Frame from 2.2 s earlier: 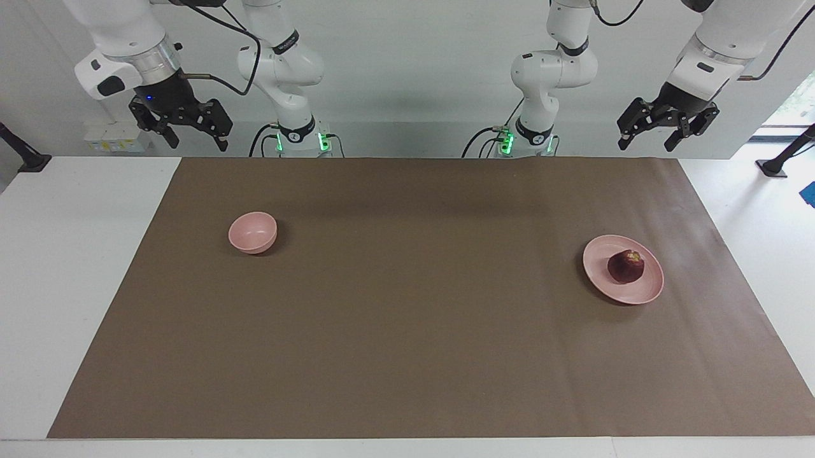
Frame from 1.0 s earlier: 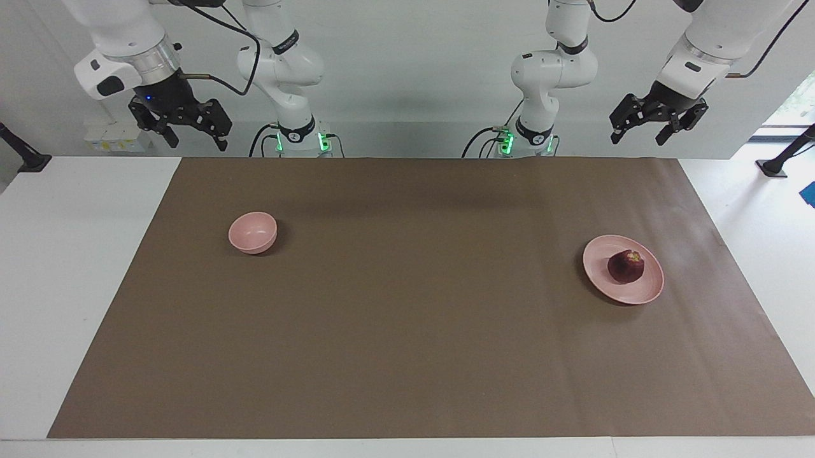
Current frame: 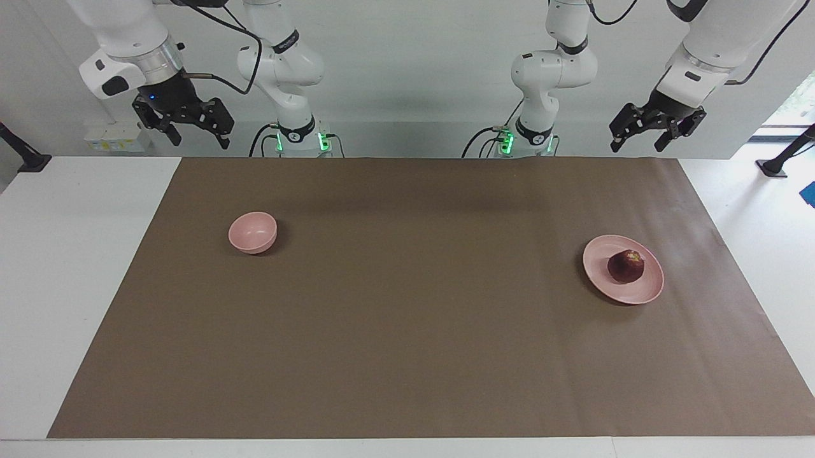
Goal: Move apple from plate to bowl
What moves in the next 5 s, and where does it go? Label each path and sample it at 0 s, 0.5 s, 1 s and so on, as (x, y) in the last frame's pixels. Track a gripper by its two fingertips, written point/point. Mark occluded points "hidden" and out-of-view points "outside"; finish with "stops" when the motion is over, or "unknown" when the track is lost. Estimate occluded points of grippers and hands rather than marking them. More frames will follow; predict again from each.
dark red apple: (625, 266) (625, 266) (625, 266) (625, 266) (625, 266) (627, 264) (635, 255) (636, 243) (607, 217) (570, 207) (524, 199)
robot's left gripper: (616, 147)/(657, 147) (637, 218)/(673, 211) (638, 264)/(667, 255) (619, 268)/(647, 258) (611, 273)/(638, 263) (614, 273)/(634, 265) (629, 268)/(646, 260) (626, 249)/(638, 244) (599, 216)/(606, 218) (559, 203)/(563, 208) (503, 188)/(508, 196)
robot's right gripper: (180, 142)/(225, 145) (180, 143)/(224, 146) (178, 143)/(223, 146) (185, 143)/(229, 146) (189, 146)/(232, 150) (191, 147)/(234, 150) (209, 147)/(251, 148) (264, 149)/(301, 148) (323, 153)/(351, 160) (368, 170)/(384, 193) (404, 175)/(414, 203)

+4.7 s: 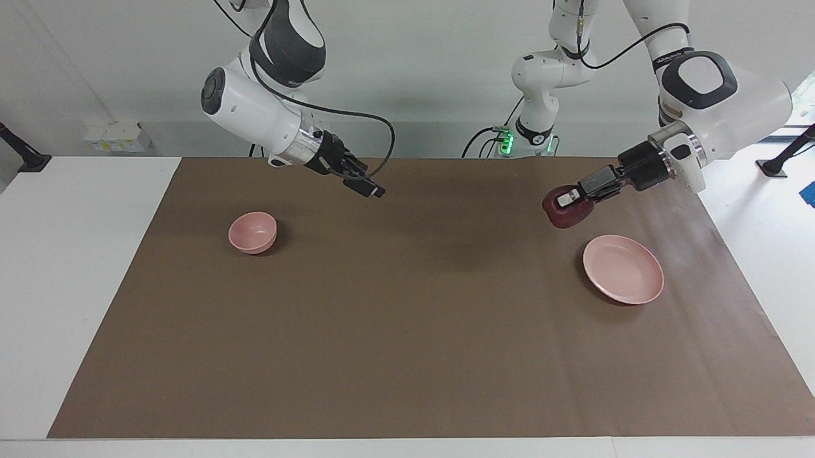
dark red apple: (568, 206) (484, 192) (473, 189) (459, 182) (453, 179) (451, 181) (422, 187) (350, 196) (272, 207) (247, 221) (250, 230)
robot's left gripper: (541, 194)/(544, 200) (475, 188)/(483, 196) (449, 177)/(459, 187) (445, 175)/(456, 185) (441, 174)/(452, 184) (441, 172)/(454, 184) (468, 171)/(491, 185) (509, 181)/(541, 187) (556, 181)/(595, 182) (626, 159)/(672, 159) (648, 147)/(693, 146)
robot's right gripper: (386, 176)/(397, 203) (416, 170)/(426, 198) (430, 176)/(438, 204) (439, 170)/(449, 198) (448, 169)/(457, 191) (448, 170)/(456, 192) (416, 182)/(424, 203) (345, 187)/(360, 204) (257, 203)/(278, 216) (238, 217)/(258, 227) (240, 226)/(261, 235)

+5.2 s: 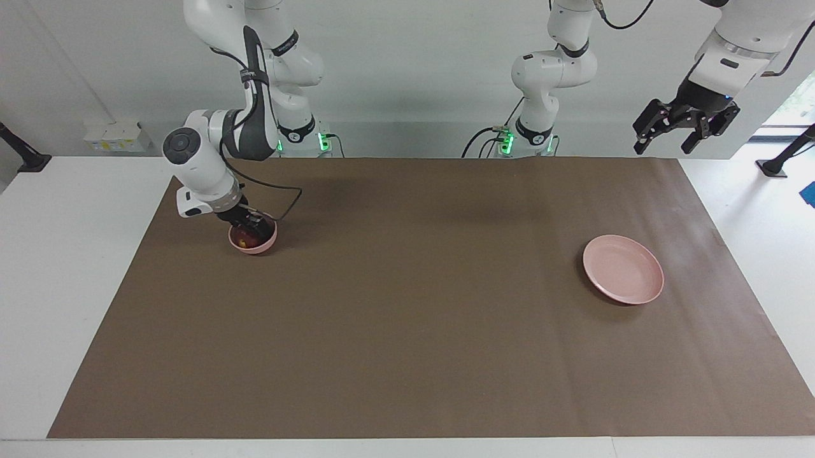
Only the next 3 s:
robot's left gripper: (641, 150)/(685, 149) (630, 155)/(674, 154) (636, 155)/(679, 154) (636, 155)/(679, 154) (632, 155)/(676, 154) (623, 155)/(667, 155) (622, 156)/(665, 156)
robot's right gripper: (239, 226)/(263, 236) (228, 225)/(260, 234) (196, 207)/(237, 212) (179, 162)/(222, 167) stops

